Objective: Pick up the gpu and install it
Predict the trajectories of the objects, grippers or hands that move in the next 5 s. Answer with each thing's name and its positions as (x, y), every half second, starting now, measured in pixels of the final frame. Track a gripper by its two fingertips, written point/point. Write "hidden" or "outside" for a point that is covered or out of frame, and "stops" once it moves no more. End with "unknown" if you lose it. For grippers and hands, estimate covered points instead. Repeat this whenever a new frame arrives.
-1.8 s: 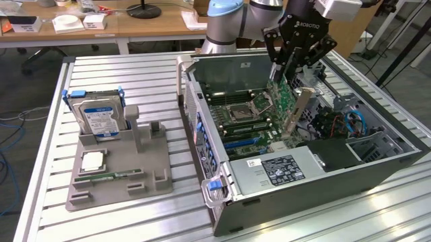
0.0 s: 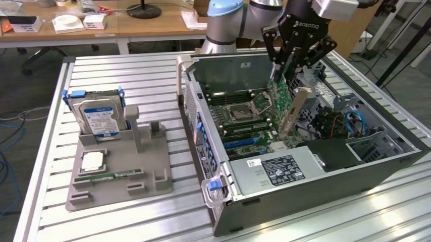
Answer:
green graphics card: (286, 104) (285, 102) (283, 101) (281, 100) (280, 99) (278, 97) (276, 96) (274, 94) (272, 92) (270, 91) (268, 90)

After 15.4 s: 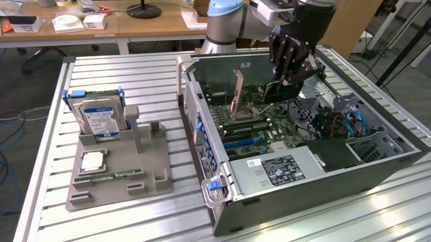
green graphics card: (265, 93) (265, 95) (265, 96) (265, 96) (265, 96) (265, 96) (265, 96) (265, 96) (264, 97) (262, 100) (260, 103)
gripper: (275, 87)/(279, 92) (275, 88)/(279, 93) (275, 90)/(279, 95) (275, 90)/(279, 95) (275, 90)/(279, 95) (275, 90)/(279, 95) (275, 90)/(279, 95) (275, 90)/(279, 95) (275, 90)/(278, 96) (274, 94)/(277, 99) (270, 96)/(273, 101)

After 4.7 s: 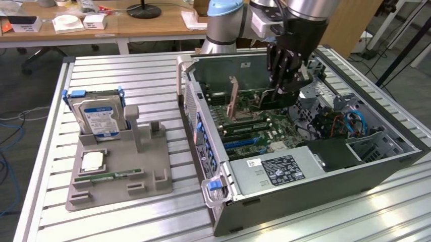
green graphics card: (261, 101) (259, 104) (257, 107) (256, 109) (254, 112) (252, 116) (250, 119) (247, 122) (246, 124) (244, 126) (243, 128)
gripper: (272, 95)/(276, 100) (269, 97)/(273, 102) (268, 100)/(271, 105) (267, 103)/(270, 108) (265, 106)/(268, 111) (263, 109)/(266, 114) (260, 112)/(263, 117) (258, 115)/(260, 120) (255, 118)/(258, 123) (254, 121)/(256, 127) (253, 124)/(255, 129)

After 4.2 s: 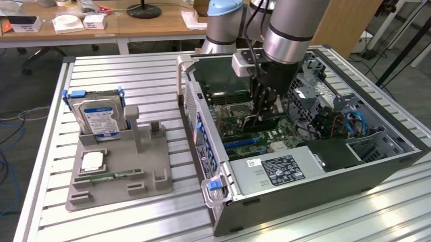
green graphics card: (245, 125) (244, 127) (243, 129) (242, 131) (241, 133) stops
gripper: (254, 119)/(257, 124) (253, 123)/(256, 128) (253, 124)/(255, 129) (251, 125)/(253, 131) (248, 128)/(251, 133) (247, 129)/(250, 134) stops

